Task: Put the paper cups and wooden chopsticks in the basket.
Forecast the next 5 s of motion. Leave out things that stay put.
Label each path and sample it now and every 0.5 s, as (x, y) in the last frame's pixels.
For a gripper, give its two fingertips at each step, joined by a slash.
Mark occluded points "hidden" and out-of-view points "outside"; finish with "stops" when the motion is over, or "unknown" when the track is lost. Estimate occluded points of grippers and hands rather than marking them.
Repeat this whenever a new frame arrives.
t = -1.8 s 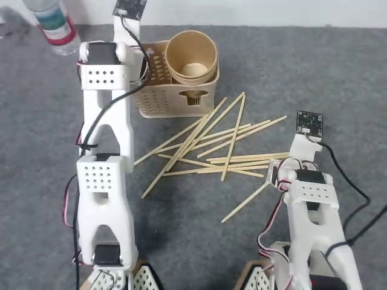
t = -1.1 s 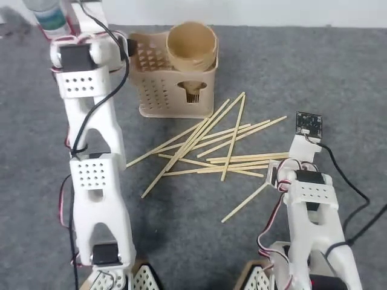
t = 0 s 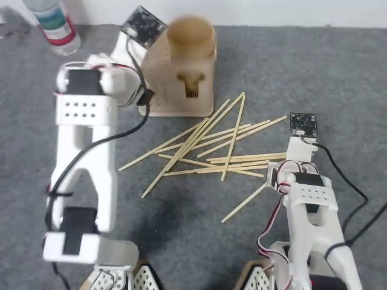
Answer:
wooden chopstick: (163, 144) (163, 144) (163, 144) (163, 144) (163, 145) (164, 145) (165, 145) (165, 143) (174, 118) (151, 53) (133, 39)
left gripper: (128, 91)/(148, 104) (134, 94)/(152, 108) (134, 120)/(151, 137) (141, 144)/(155, 161) (147, 149)/(158, 163) (149, 149)/(156, 159) (151, 150)/(155, 155) (149, 149)/(152, 153) (149, 129)/(152, 134) (145, 55)/(150, 55) (131, 41)/(137, 41)

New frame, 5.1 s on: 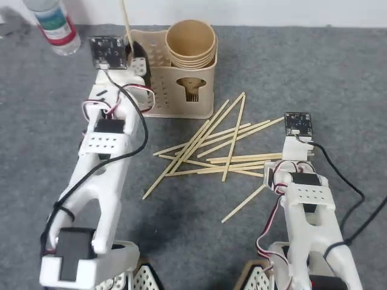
wooden chopstick: (130, 39) (147, 48) (164, 57) (167, 59) stops
wooden chopstick: (175, 158) (175, 158) (175, 158) (175, 158) (175, 158) (175, 159) (179, 154) (183, 149) (188, 135) (153, 76) (127, 42)
wooden chopstick: (199, 137) (199, 137) (199, 137) (199, 137) (199, 137) (199, 137) (203, 140) (208, 144) (212, 147) stops
wooden chopstick: (212, 126) (212, 126) (212, 126) (212, 126) (212, 126) (212, 126) (218, 129) (225, 133) (232, 136) stops
left gripper: (128, 41)/(134, 41) (138, 72)/(151, 78) (149, 104)/(169, 115) (151, 127)/(169, 139) (151, 147)/(165, 159) (151, 168)/(160, 180) (157, 167)/(164, 176) (163, 161)/(168, 167) (167, 149)/(171, 153) (140, 80)/(146, 81) (121, 34)/(128, 32)

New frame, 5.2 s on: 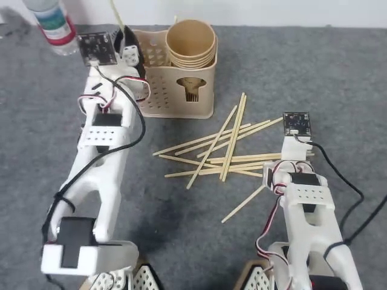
wooden chopstick: (128, 39) (143, 46) (161, 72) (164, 77) stops
left gripper: (120, 27)/(126, 25) (134, 31)/(144, 30) (135, 56)/(158, 56) (130, 124)/(155, 130) (189, 148)/(207, 159) (212, 150)/(229, 158) (220, 141)/(238, 150) (221, 144)/(239, 152) (223, 143)/(232, 148) (221, 144)/(235, 150) (223, 143)/(236, 149)
right gripper: (285, 178)/(291, 178) (285, 178)/(291, 179) (285, 178)/(291, 179) (285, 178)/(291, 179) (305, 181)/(311, 182) (324, 186)/(329, 190) (323, 185)/(328, 189) (322, 185)/(327, 189) stops

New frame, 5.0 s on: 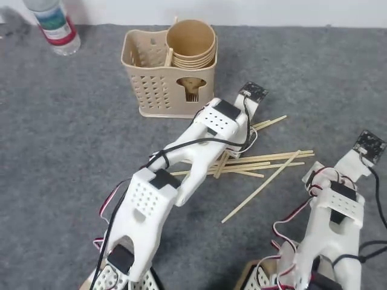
wooden chopstick: (232, 135) (233, 135) (232, 135) (230, 135) (229, 135) (229, 135) (227, 134) (227, 135) (230, 137) (208, 98) (148, 56)
wooden chopstick: (235, 138) (238, 141) (237, 140) (236, 139) (235, 139) (233, 138) (230, 137) (230, 137) (233, 139) (212, 100) (150, 57)
left gripper: (223, 143)/(236, 149) (224, 143)/(232, 149) (223, 143)/(231, 149) (219, 142)/(230, 149) (218, 141)/(229, 148) (219, 142)/(227, 147) (220, 142)/(226, 146) (220, 142)/(226, 146) (222, 144)/(228, 148) (195, 115)/(202, 118) (143, 56)/(153, 55)

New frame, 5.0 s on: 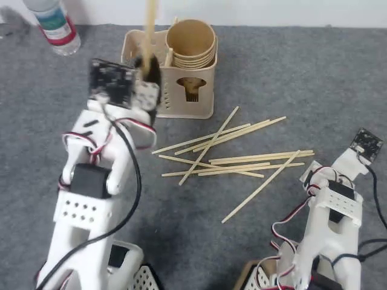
wooden chopstick: (148, 56) (145, 47) (143, 37) (143, 33) (152, 45) (155, 50) (157, 55) (159, 59) stops
wooden chopstick: (150, 57) (147, 48) (145, 39) (145, 34) (154, 46) (156, 51) (159, 56) (161, 60) stops
wooden chopstick: (223, 137) (223, 137) (223, 137) (223, 137) (223, 137) (223, 137) (223, 137) (223, 137) (223, 137) (223, 137) (219, 128)
wooden chopstick: (239, 134) (239, 134) (239, 134) (239, 134) (239, 134) (239, 134) (239, 134) (239, 134) (239, 134) (239, 134) (230, 121)
left gripper: (143, 56)/(153, 55) (140, 42)/(150, 41) (138, 28)/(147, 27) (135, 17)/(146, 16) (136, 23)/(157, 24) (153, 62)/(176, 66) (171, 101)/(194, 109) (191, 140)/(212, 152) (197, 144)/(214, 156) (197, 137)/(215, 149) (203, 136)/(212, 143)
right gripper: (317, 183)/(322, 187) (317, 183)/(321, 186) (316, 182)/(321, 186) (315, 182)/(320, 185) (316, 182)/(321, 186) (320, 184)/(325, 187) (325, 185)/(330, 189) (328, 187)/(333, 190) (327, 186)/(332, 190) stops

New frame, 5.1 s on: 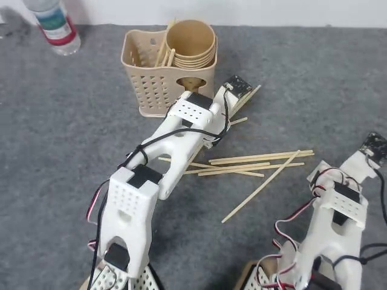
wooden chopstick: (210, 137) (210, 138) (189, 121) (161, 82) (146, 48) (135, 30) (144, 66) (151, 74) stops
wooden chopstick: (218, 126) (222, 134) (224, 140) stops
wooden chopstick: (228, 118) (235, 130) (242, 140) stops
left gripper: (204, 136)/(212, 142) (203, 142)/(209, 147) (182, 125)/(188, 128) (156, 76)/(165, 76) (139, 36)/(148, 36) (125, 4)/(138, 3) (135, 24)/(161, 24) (178, 105)/(203, 115) (206, 130)/(226, 143) (212, 134)/(229, 148) (214, 131)/(229, 145)
right gripper: (324, 185)/(329, 188) (324, 185)/(329, 188) (324, 185)/(329, 188) (324, 184)/(328, 188) (322, 183)/(327, 187) (321, 182)/(326, 186) (321, 182)/(326, 186) (324, 184)/(328, 187) (334, 189)/(338, 193) stops

